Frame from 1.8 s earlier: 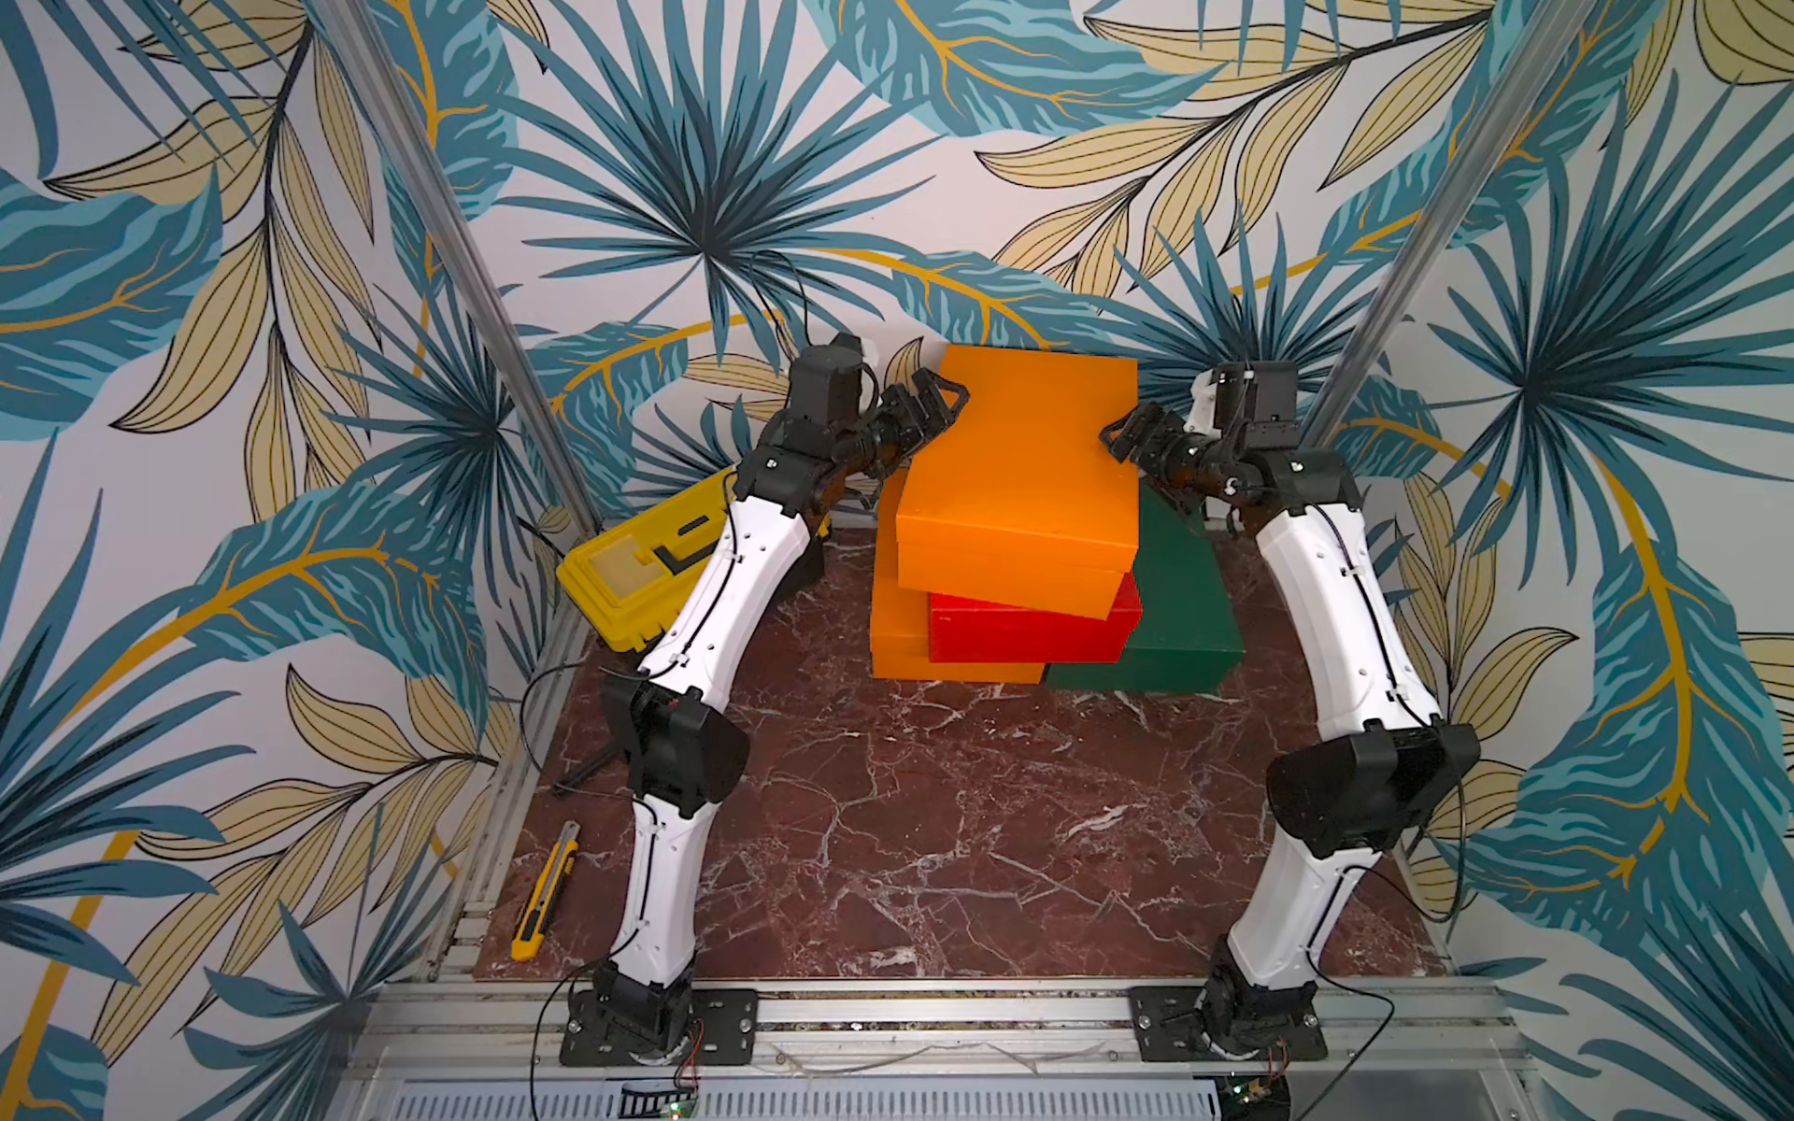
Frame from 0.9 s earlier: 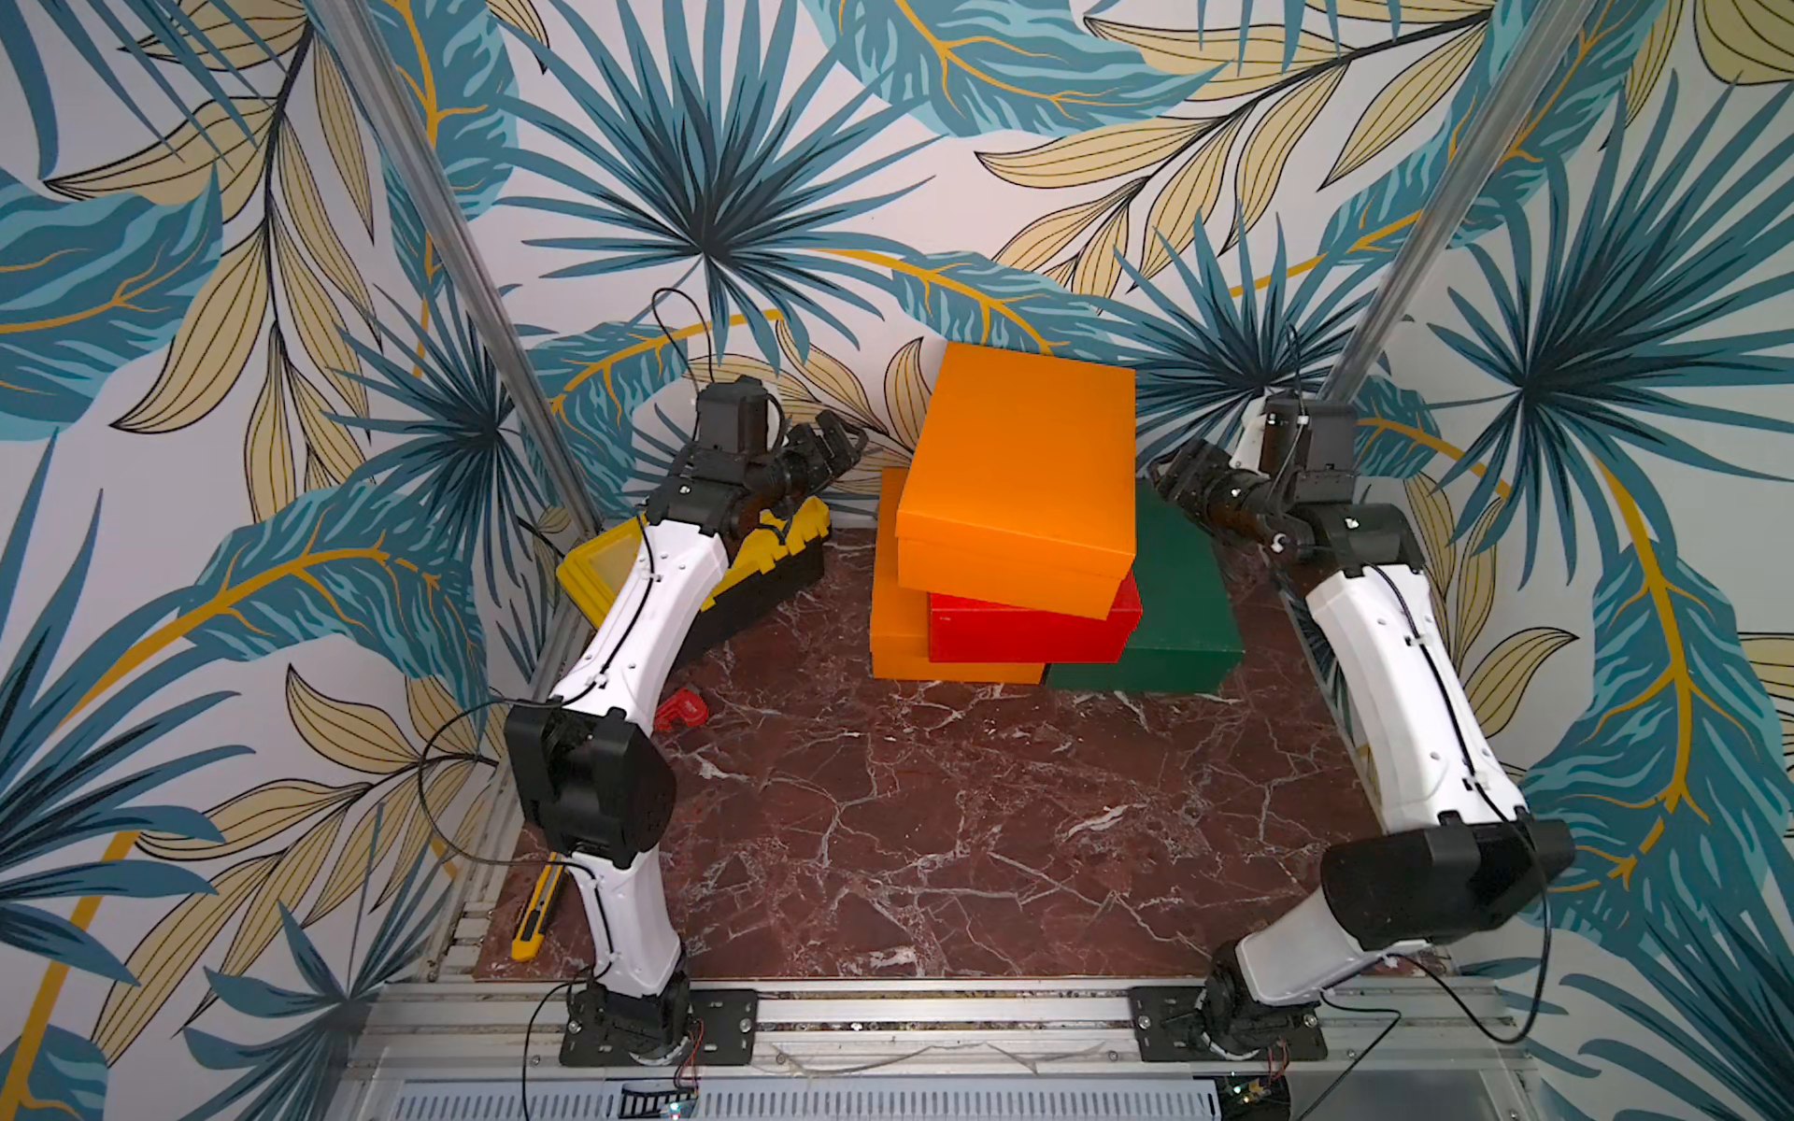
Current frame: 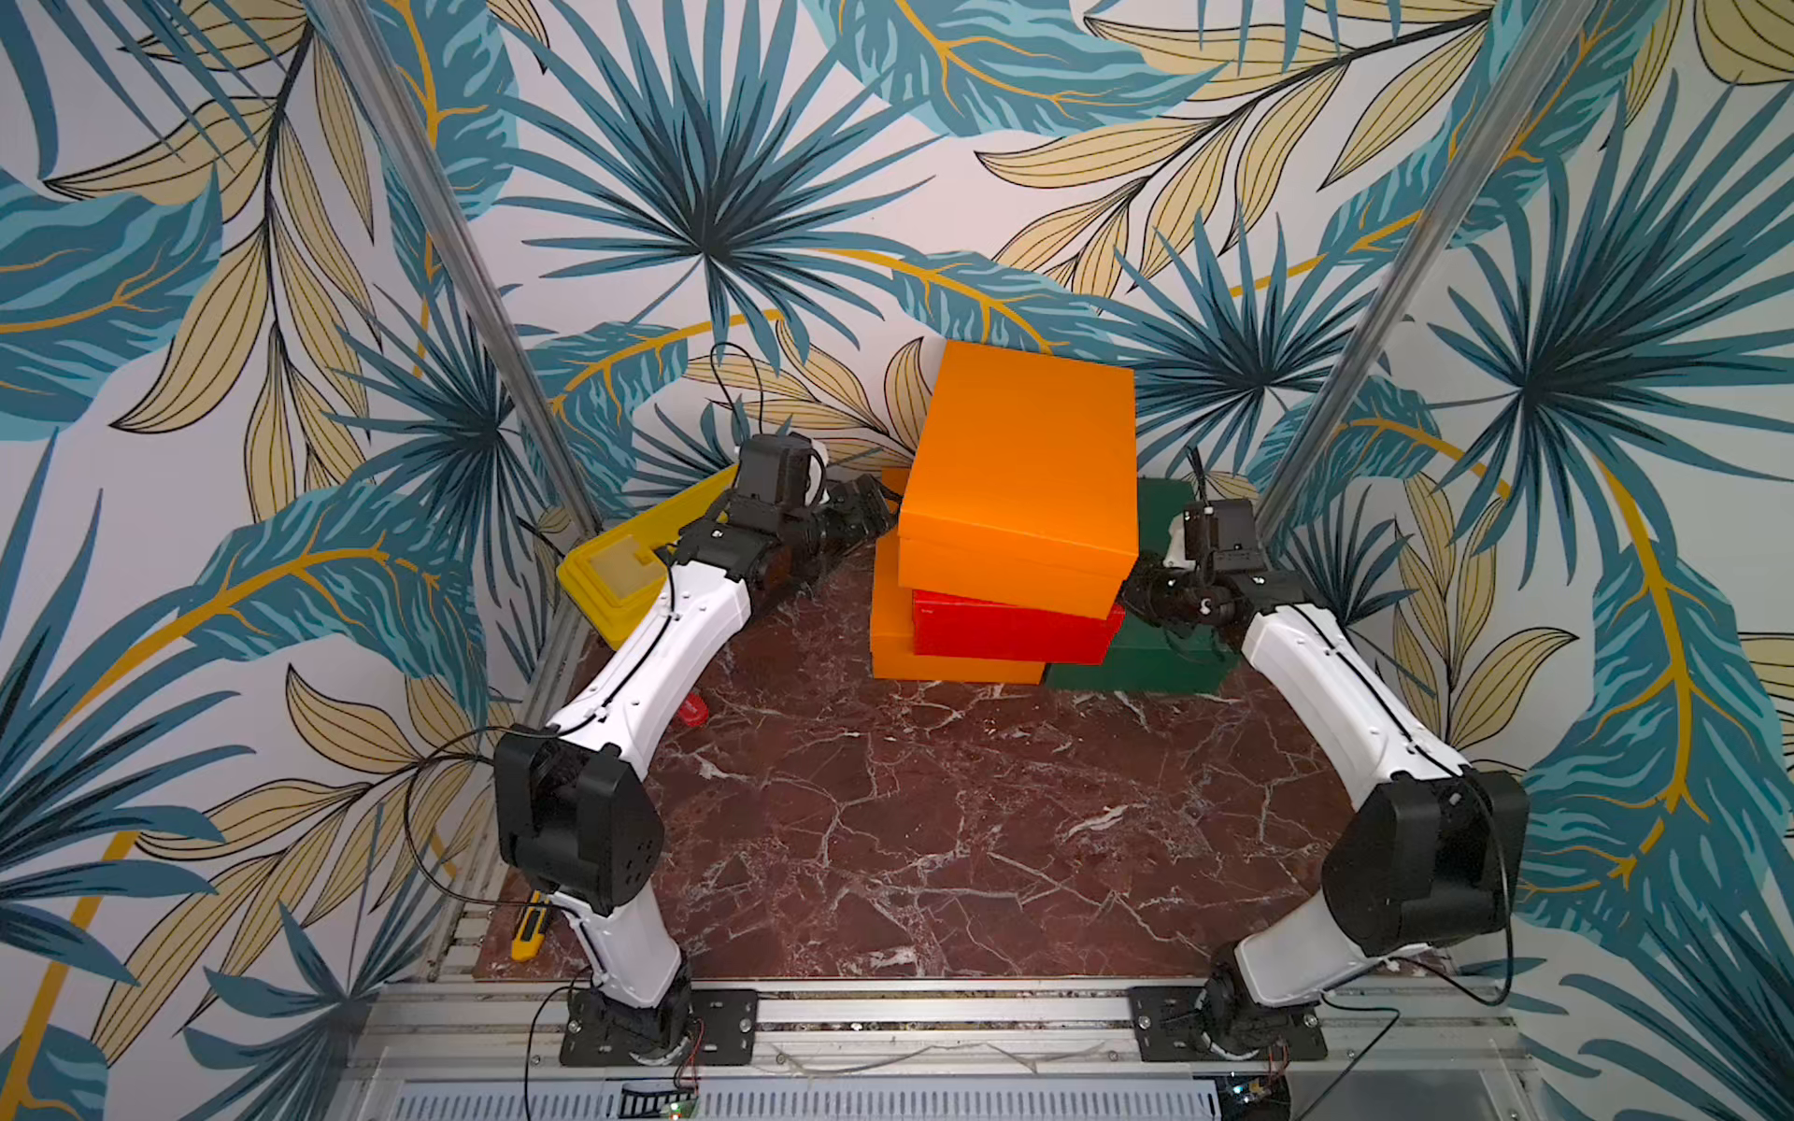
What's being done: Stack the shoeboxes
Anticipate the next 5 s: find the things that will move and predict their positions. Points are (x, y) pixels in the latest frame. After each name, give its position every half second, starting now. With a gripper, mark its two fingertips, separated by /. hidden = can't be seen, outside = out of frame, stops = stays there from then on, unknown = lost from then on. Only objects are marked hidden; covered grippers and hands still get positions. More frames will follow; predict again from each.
large orange shoebox: (1020, 479) (1006, 476) (997, 475) (989, 473) (979, 471) (970, 471) (970, 471) (970, 471) (960, 471) (943, 493) (933, 516)
red shoebox: (1020, 552) (1004, 546) (995, 545) (985, 544) (974, 544) (964, 544) (964, 544) (964, 544) (954, 545) (939, 566) (931, 586)
small orange shoebox: (961, 577) (961, 577) (961, 577) (960, 577) (957, 577) (950, 577) (950, 577) (950, 577) (942, 579) (928, 600) (919, 619)
robot's left gripper: (861, 535)/(905, 503) (834, 541)/(876, 507) (788, 582)/(827, 549) (813, 609)/(847, 580) (826, 608)/(853, 585) (823, 619)/(850, 598) (823, 625)/(850, 604) (818, 629)/(844, 608) (818, 631)/(844, 609) (794, 669)/(821, 647) (784, 694)/(815, 672)
robot's right gripper: (1121, 586)/(1121, 586) (1101, 586)/(1101, 586) (1096, 589)/(1096, 589) (1075, 595)/(1075, 595) (1063, 603)/(1063, 603) (1049, 603)/(1049, 604) (1088, 618)/(1089, 619) (1048, 633)/(1048, 633) (1028, 617)/(1028, 617) (1010, 663)/(1010, 664) (1023, 685)/(1023, 686)

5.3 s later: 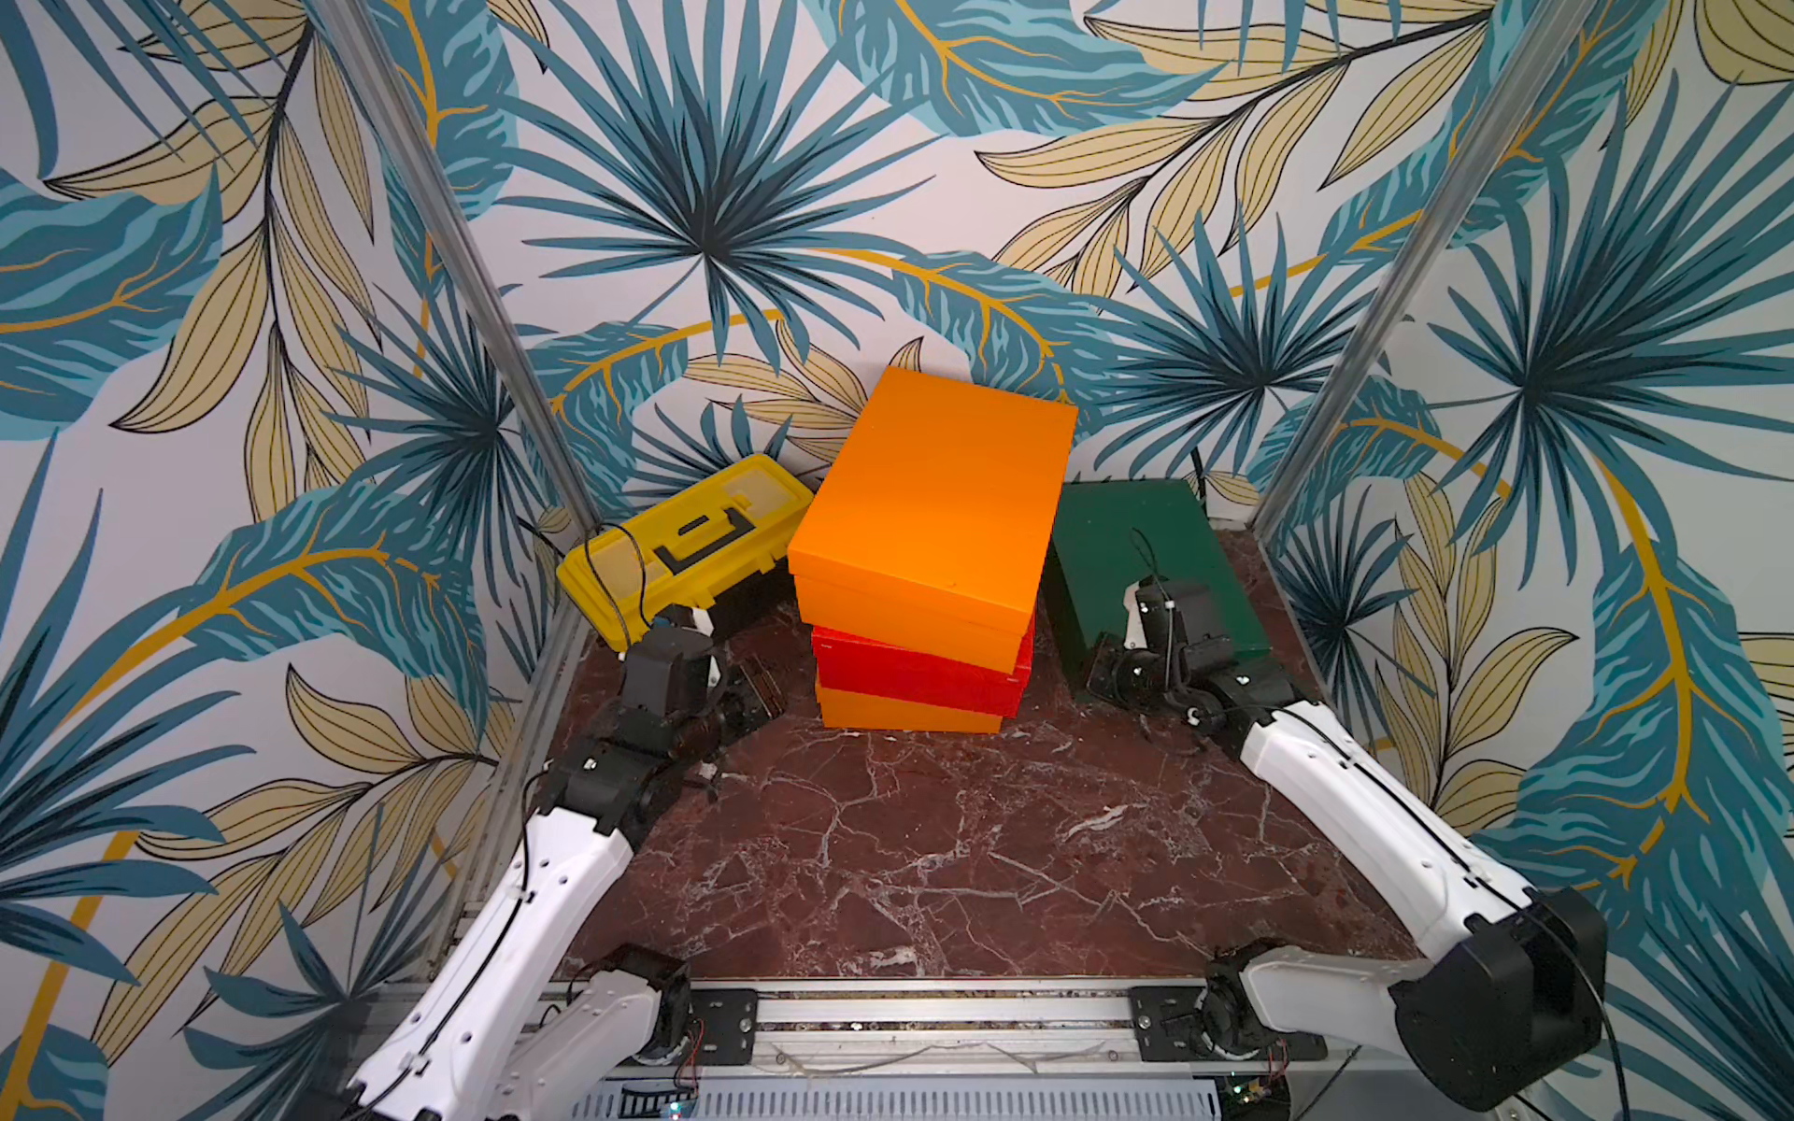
green shoebox: (1152, 589) (1152, 589) (1152, 589) (1152, 589) (1150, 589) (1148, 587) (1147, 586) (1146, 586) (1144, 588) (1150, 603) (1163, 647)
robot's left gripper: (752, 694)/(787, 673) (844, 677)/(898, 680) (1062, 659)/(1148, 703) (1144, 680)/(1228, 727) (1101, 658)/(1175, 678) (1094, 659)/(1166, 670) (1071, 656)/(1142, 666) (1066, 636)/(1137, 645) (1069, 611)/(1139, 615) (1070, 628)/(1139, 632) (1061, 675)/(1135, 683)
robot's right gripper: (1084, 664)/(1084, 664) (1194, 648)/(1208, 657) (1240, 623)/(1282, 660) (1251, 592)/(1299, 629) (1234, 592)/(1282, 629) (1224, 589)/(1264, 619) (1222, 587)/(1260, 617) (1220, 587)/(1257, 616) (1217, 590)/(1248, 618) (1219, 624)/(1248, 656) (1221, 680)/(1253, 718)

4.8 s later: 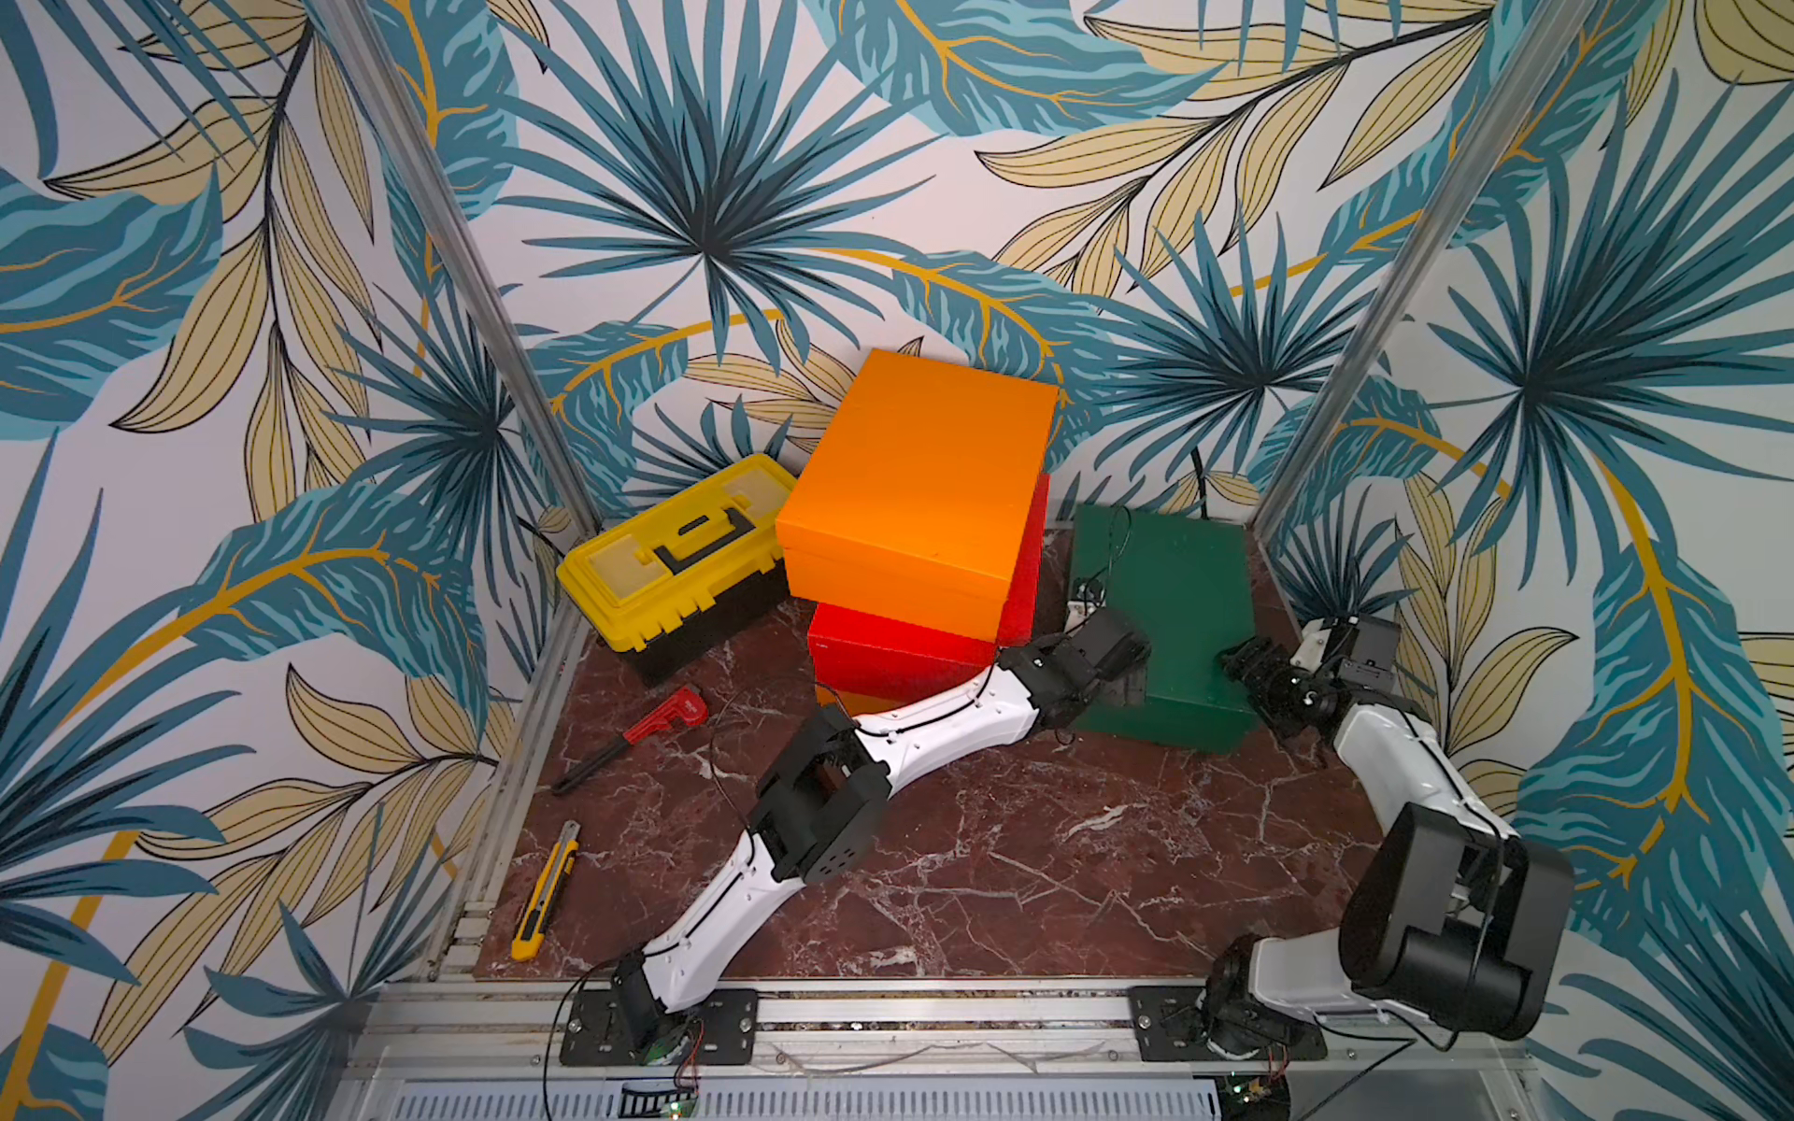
green shoebox: (1161, 625) (1166, 681) (1177, 719) (1177, 726) (1173, 724) (1166, 717) (1166, 712) (1169, 717) (1183, 706) (1197, 674) (1218, 633)
robot's left gripper: (1064, 661)/(1136, 668) (1056, 701)/(1131, 713) (1064, 729)/(1143, 744) (1060, 704)/(1140, 717) (1054, 715)/(1128, 729) (1056, 726)/(1128, 738) (1065, 717)/(1131, 724) (1068, 714)/(1134, 721) (1078, 692)/(1144, 700) (1083, 666)/(1151, 675) (1094, 625)/(1165, 635)
robot's right gripper: (1223, 653)/(1253, 689) (1217, 718)/(1252, 761) (1219, 751)/(1269, 807) (1237, 716)/(1291, 773) (1222, 723)/(1276, 777) (1207, 721)/(1247, 776) (1214, 719)/(1248, 769) (1220, 728)/(1246, 770) (1238, 718)/(1260, 756) (1253, 694)/(1271, 730) (1273, 660)/(1292, 695)

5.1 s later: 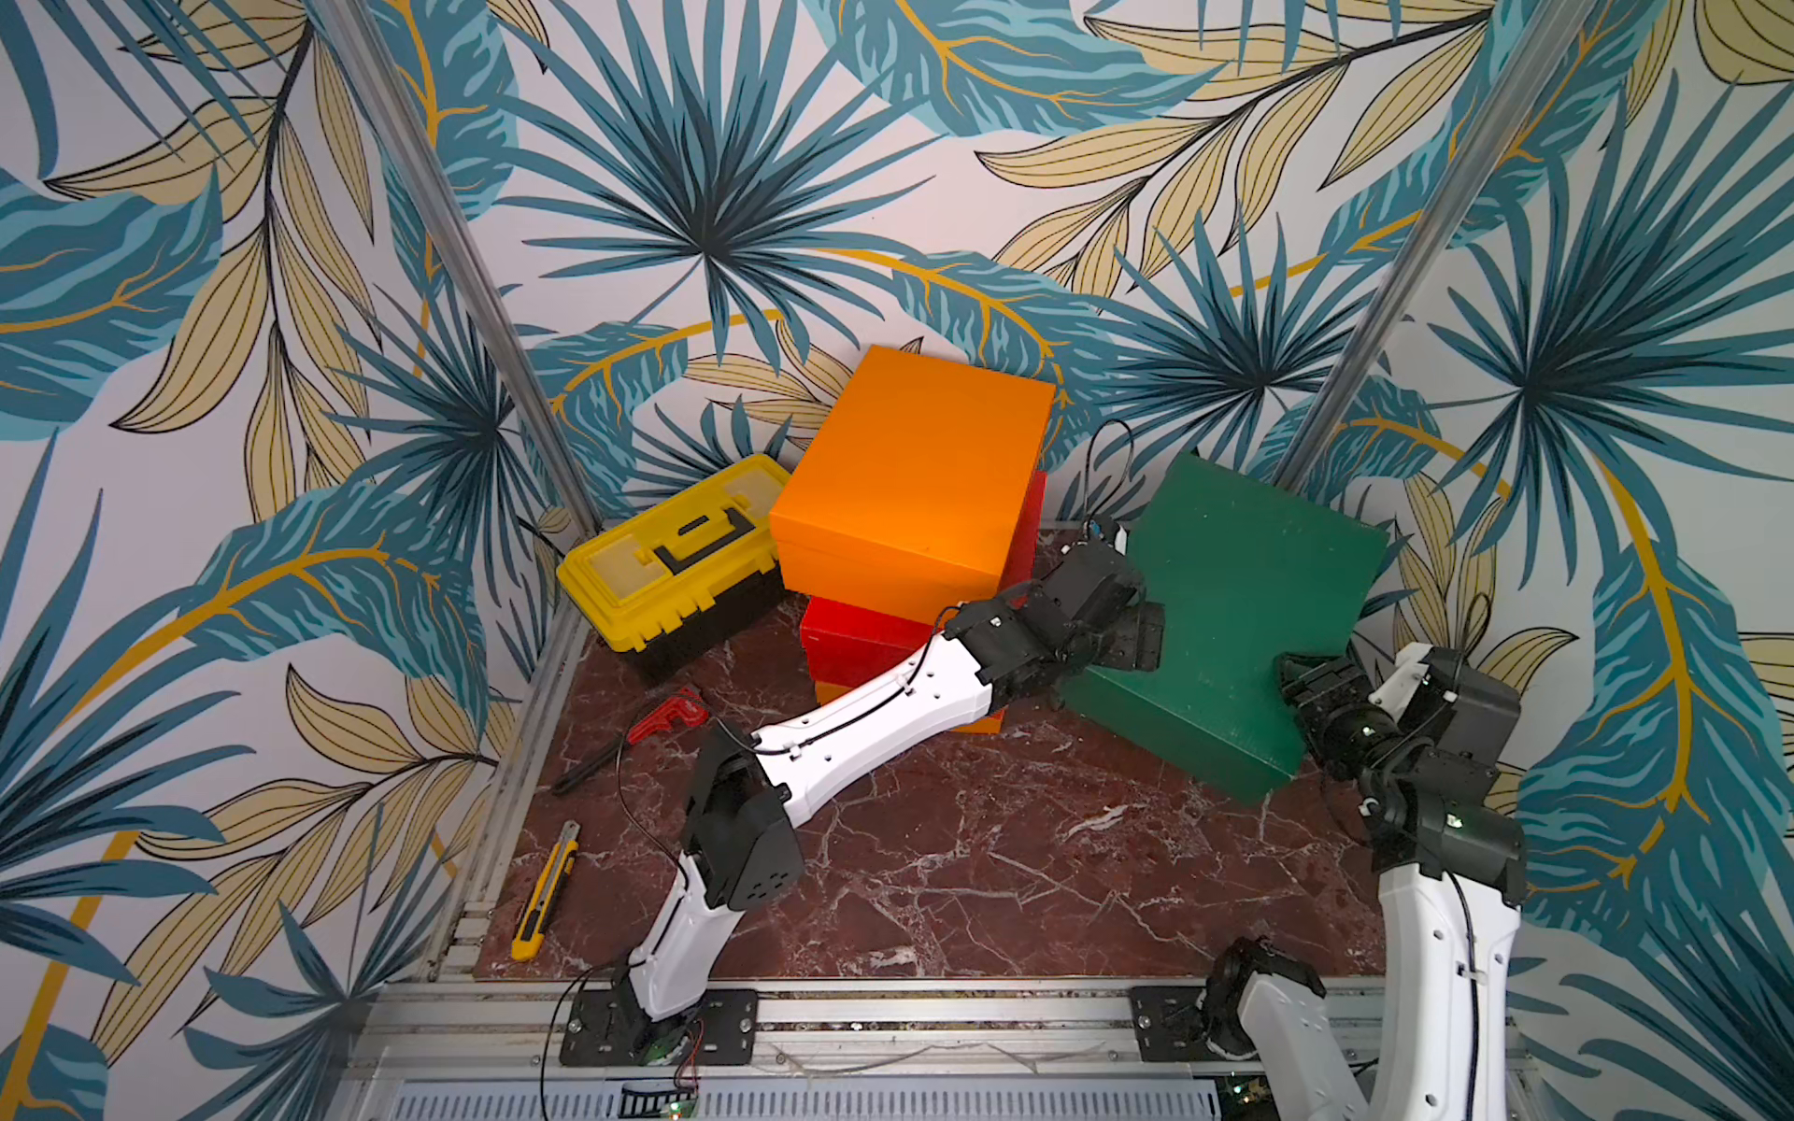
green shoebox: (1222, 625) (1250, 575) (1270, 516) (1215, 475) (1110, 446) (1050, 447) (990, 448) (961, 426) (940, 398) (934, 419) (931, 426)
robot's left gripper: (1096, 618)/(1168, 629) (1103, 581)/(1181, 595) (1108, 535)/(1194, 553) (1091, 487)/(1185, 505) (1054, 413)/(1164, 421) (958, 385)/(1061, 380) (863, 416)/(947, 399) (818, 425)/(892, 399) (796, 408)/(865, 380) (799, 395)/(868, 368) (798, 397)/(875, 369)
robot's right gripper: (1277, 655)/(1296, 690) (1301, 617)/(1321, 652) (1320, 577)/(1339, 610) (1298, 535)/(1318, 567) (1204, 498)/(1226, 527) (1091, 464)/(1117, 487) (1070, 435)/(1101, 455) (1047, 340)/(1076, 358) (1014, 323)/(1042, 340) (1028, 393)/(1058, 410) (1019, 417)/(1051, 437)

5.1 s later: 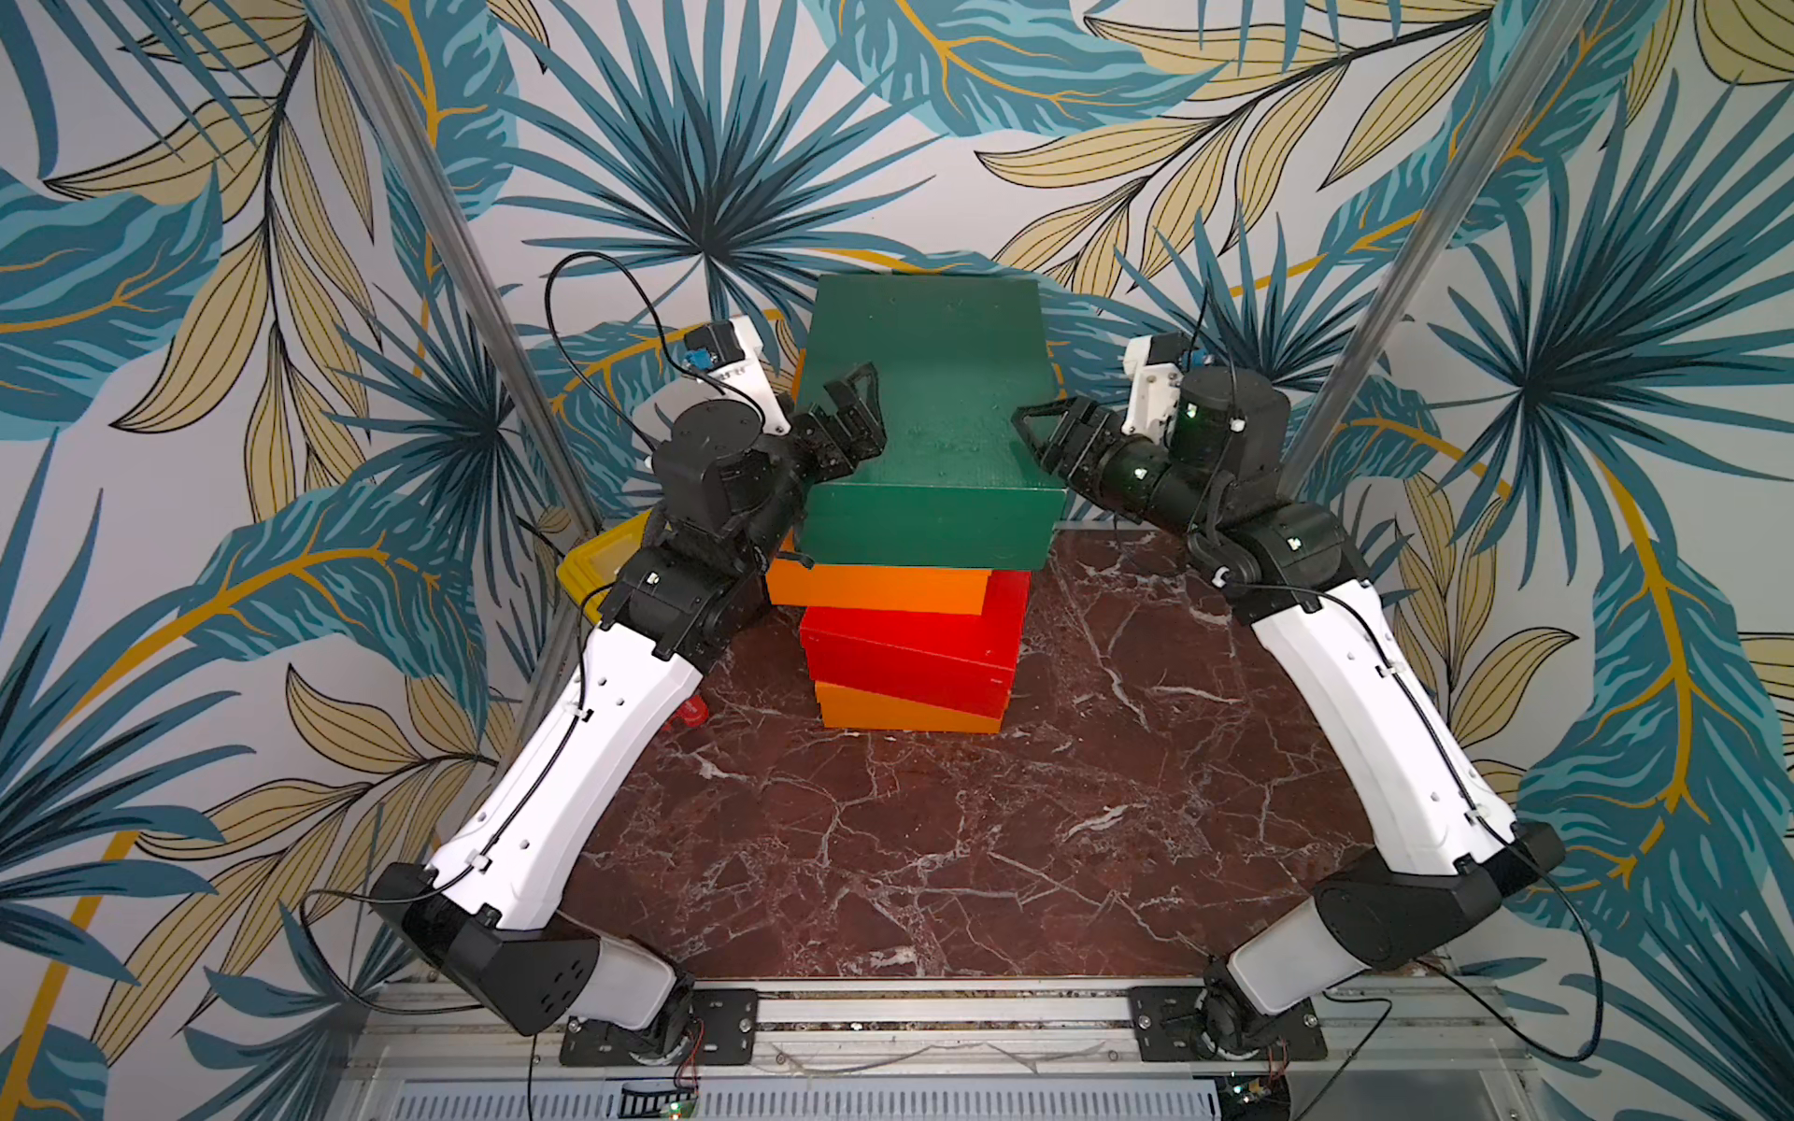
green shoebox: (931, 426) (919, 423) (908, 435) (904, 439) (898, 439) (891, 438) (888, 437) (899, 441) (917, 458) stops
robot's left gripper: (796, 400)/(873, 372) (766, 413)/(840, 381) (718, 421)/(791, 385) (661, 438)/(709, 407) (690, 489)/(714, 469) (724, 501)/(736, 488) (738, 522)/(740, 520) (776, 541)/(777, 540) (787, 567)/(789, 565) (740, 594)/(742, 592) (765, 651)/(766, 651)
robot's right gripper: (1016, 418)/(1050, 440) (1015, 423)/(1049, 446) (1077, 410)/(1108, 435) (1084, 465)/(1094, 473) (1024, 501)/(1025, 501) (1014, 505)/(1015, 505) (1010, 536)/(1011, 537) (1001, 570)/(1001, 571) (1017, 596)/(1017, 596) (1099, 601)/(1099, 601) (1057, 634)/(1057, 634)

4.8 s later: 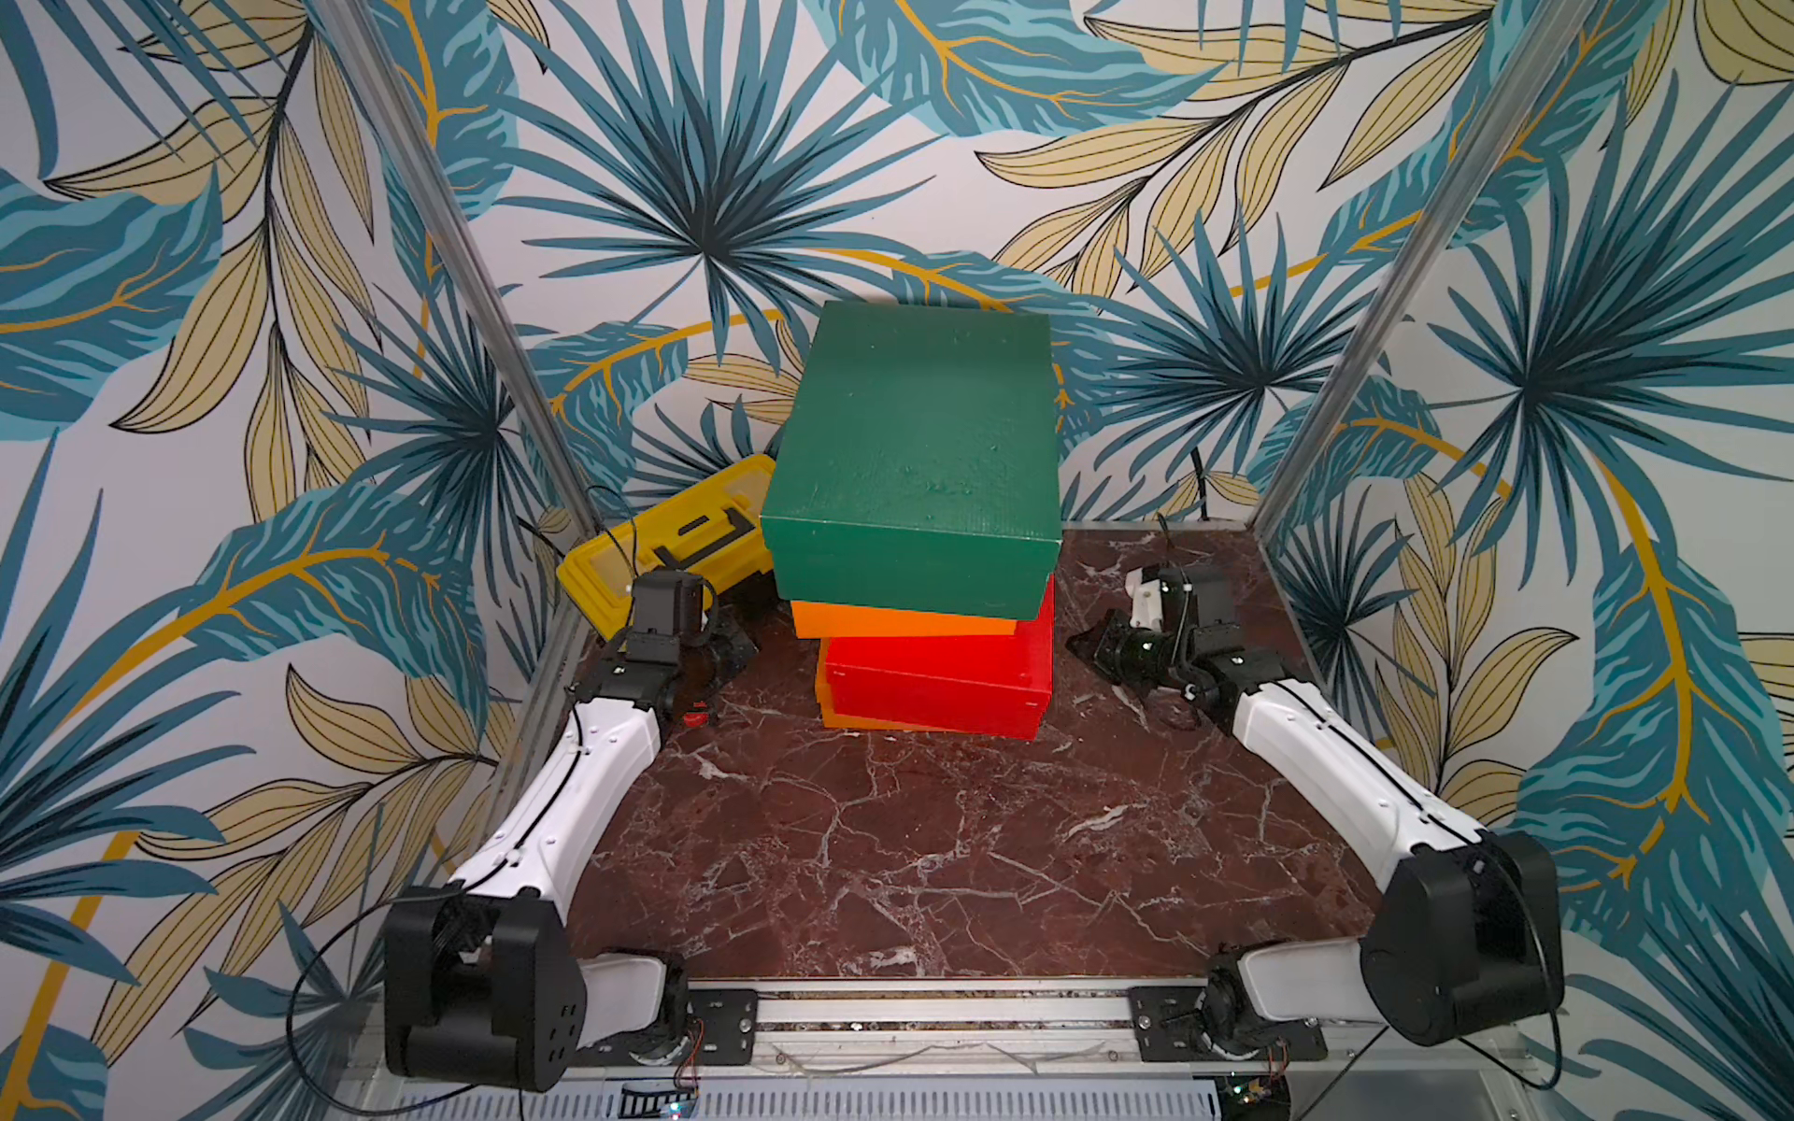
large orange shoebox: (917, 499) (914, 499) (908, 496) (947, 513) (970, 552) (973, 562) (975, 571) (975, 561) (968, 542) stops
red shoebox: (942, 600) (939, 600) (933, 597) (967, 617) (981, 664) (984, 671) (987, 678) (984, 668) (976, 646) stops
small orange shoebox: (919, 619) (919, 619) (922, 619) (950, 633) (964, 673) stops
green shoebox: (917, 462) (911, 462) (905, 460) (953, 479) (978, 521) (980, 532) (981, 543) (984, 536) (1002, 514) stops
robot's left gripper: (747, 639)/(747, 639) (787, 662)/(787, 661) (825, 662)/(825, 661) (855, 675)/(855, 675) (870, 715)/(871, 714) (869, 719)/(870, 718) (844, 667)/(845, 666) (860, 615)/(861, 615) (875, 598)/(875, 597) (853, 607)/(854, 607) (842, 671)/(842, 671)
robot's right gripper: (1071, 639)/(1071, 640) (1033, 643)/(1033, 643) (1009, 651)/(1009, 651) (1037, 697)/(1038, 698) (1066, 743)/(1066, 744) (1102, 777)/(1103, 777) (1121, 733)/(1121, 733) (1101, 660)/(1102, 660) (1087, 622)/(1087, 622) (1089, 614)/(1090, 614) (1092, 694)/(1092, 694)

